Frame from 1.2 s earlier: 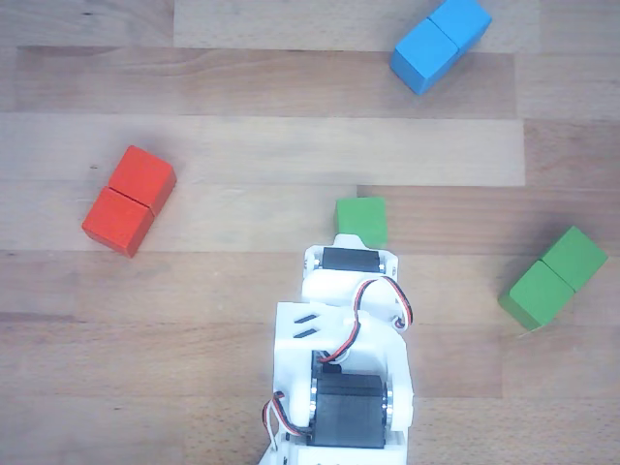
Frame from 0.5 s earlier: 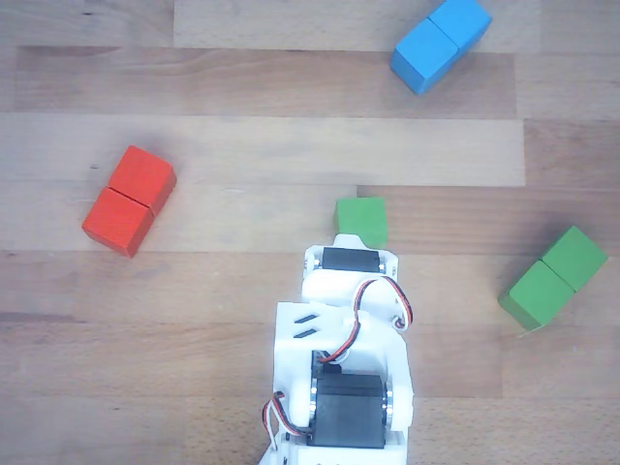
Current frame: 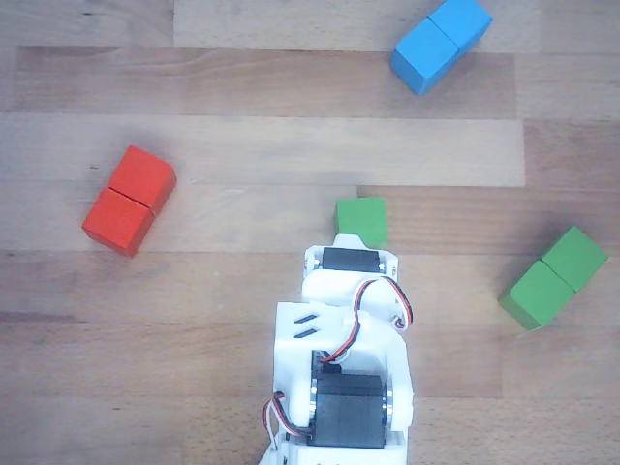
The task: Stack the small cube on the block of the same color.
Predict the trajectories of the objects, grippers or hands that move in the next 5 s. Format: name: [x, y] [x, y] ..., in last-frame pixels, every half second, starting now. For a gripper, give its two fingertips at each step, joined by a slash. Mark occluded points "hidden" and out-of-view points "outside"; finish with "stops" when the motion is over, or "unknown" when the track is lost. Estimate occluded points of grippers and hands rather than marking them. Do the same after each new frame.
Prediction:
white robot gripper: [348, 235]/[347, 244] [350, 229]/[349, 240] [351, 223]/[351, 235] [354, 215]/[353, 236] [358, 204]/[355, 245] [361, 192]/[357, 254] [363, 190]/[359, 252] [364, 189]/[360, 250] [365, 191]/[360, 249] [364, 199]/[360, 248] [478, 189]/[459, 238]

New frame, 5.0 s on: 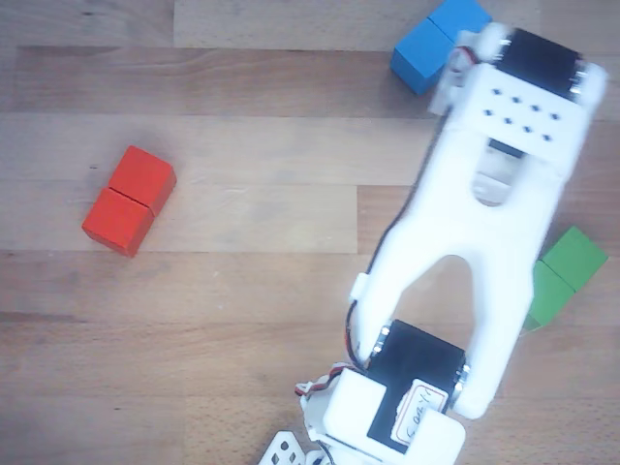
white robot gripper: [478, 189]/[459, 238] [576, 237]/[536, 274] [584, 245]/[542, 279] [584, 243]/[542, 277] [586, 240]/[542, 277] [594, 232]/[540, 276] [538, 183]/[498, 242] [444, 143]/[425, 210] [364, 139]/[361, 189] [357, 157]/[355, 184] [354, 190]/[353, 209]

